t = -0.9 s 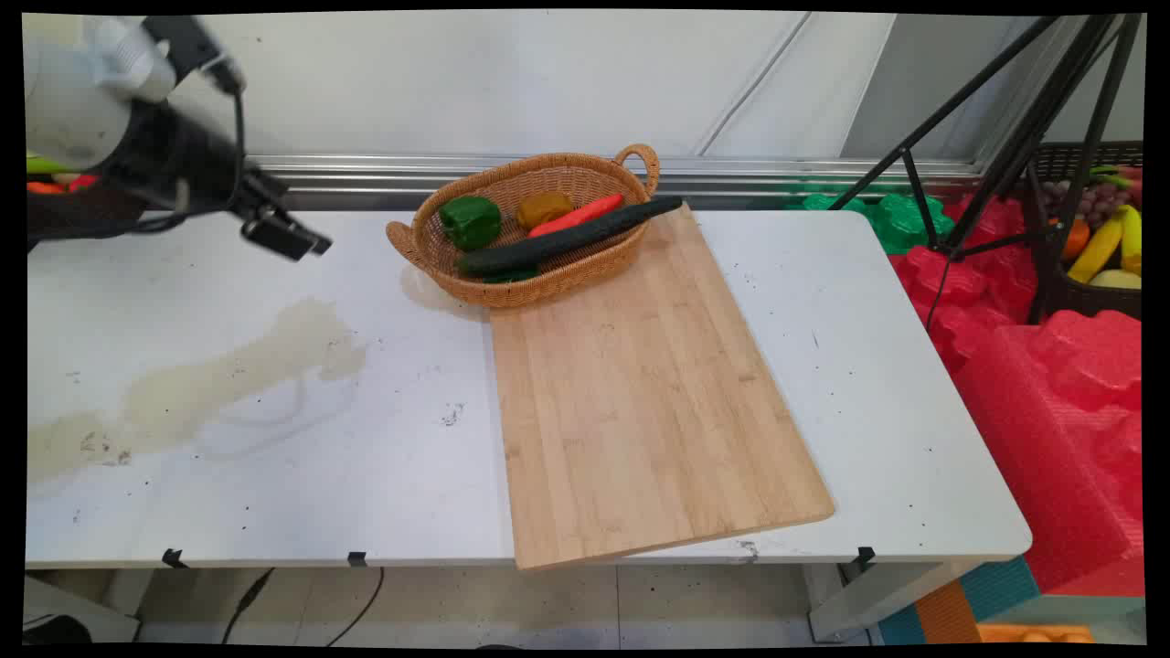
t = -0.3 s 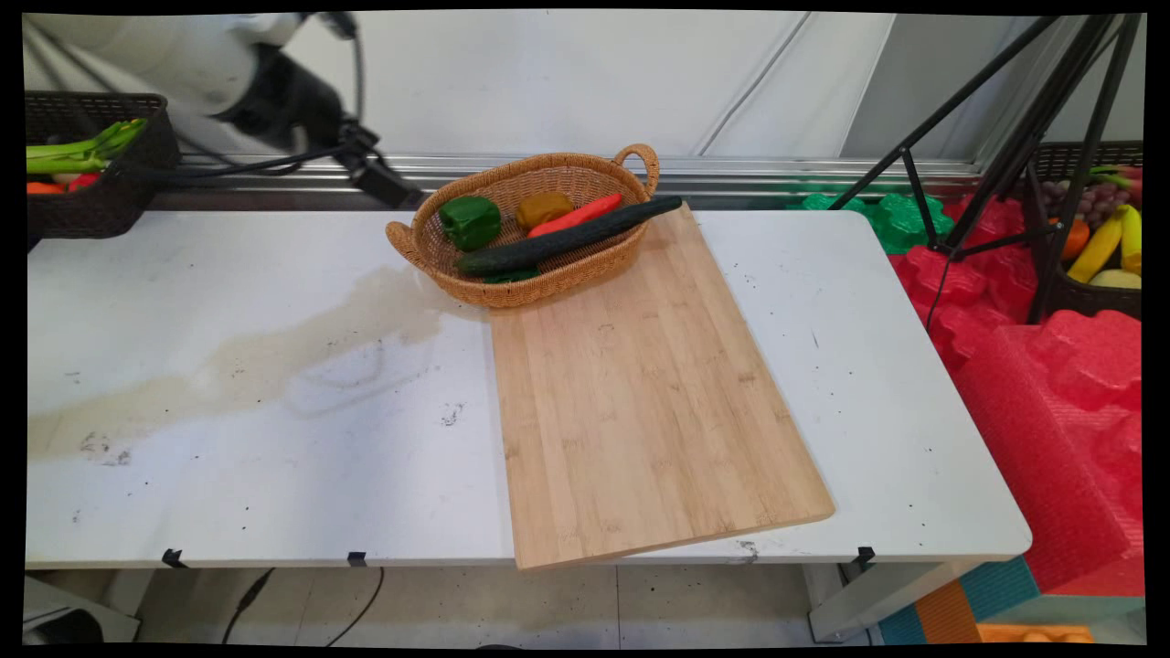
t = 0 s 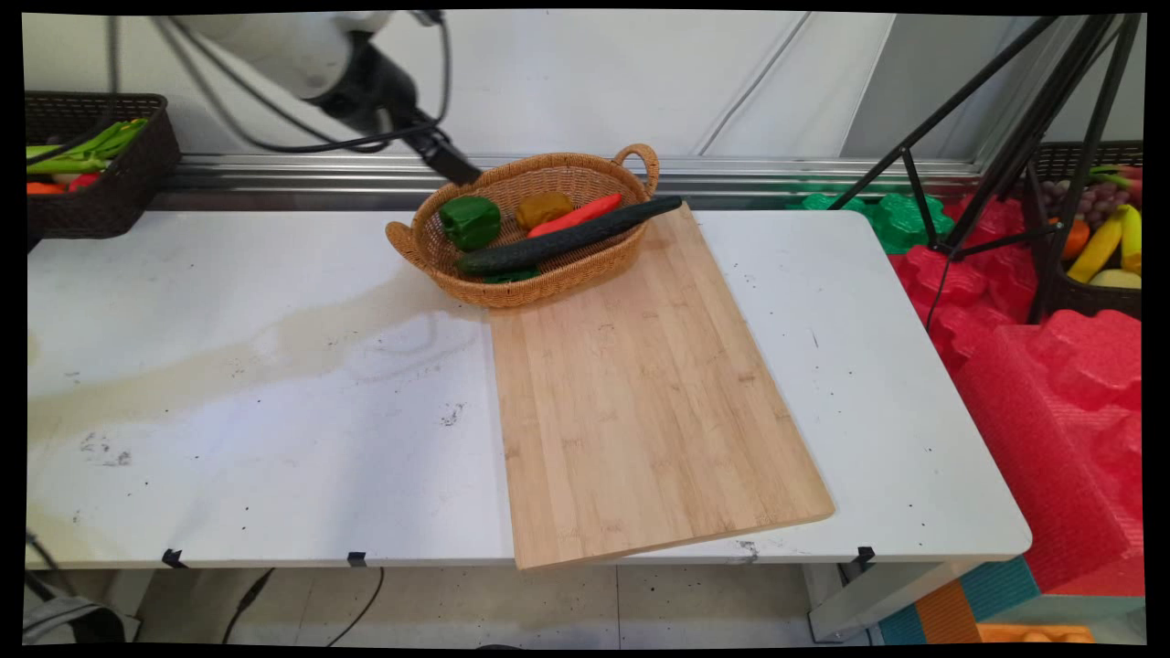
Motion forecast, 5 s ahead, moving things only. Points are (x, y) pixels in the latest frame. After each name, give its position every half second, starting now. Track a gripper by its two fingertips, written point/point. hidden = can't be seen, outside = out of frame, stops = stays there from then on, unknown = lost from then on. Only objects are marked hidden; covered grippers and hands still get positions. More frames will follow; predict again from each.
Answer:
yellow-brown potato: (543, 212) (543, 212) (543, 212) (543, 212) (542, 212) (540, 210) (543, 187) (575, 158) (636, 203) (706, 287) (725, 336)
black robot gripper: (464, 183)/(479, 174) (518, 183)/(526, 174) (545, 197)/(546, 187) (558, 218)/(552, 205) (559, 222)/(552, 207) (558, 220)/(551, 207) (559, 195)/(552, 182) (587, 169)/(582, 155) (639, 220)/(639, 202) (698, 309)/(704, 287) (712, 361)/(719, 336)

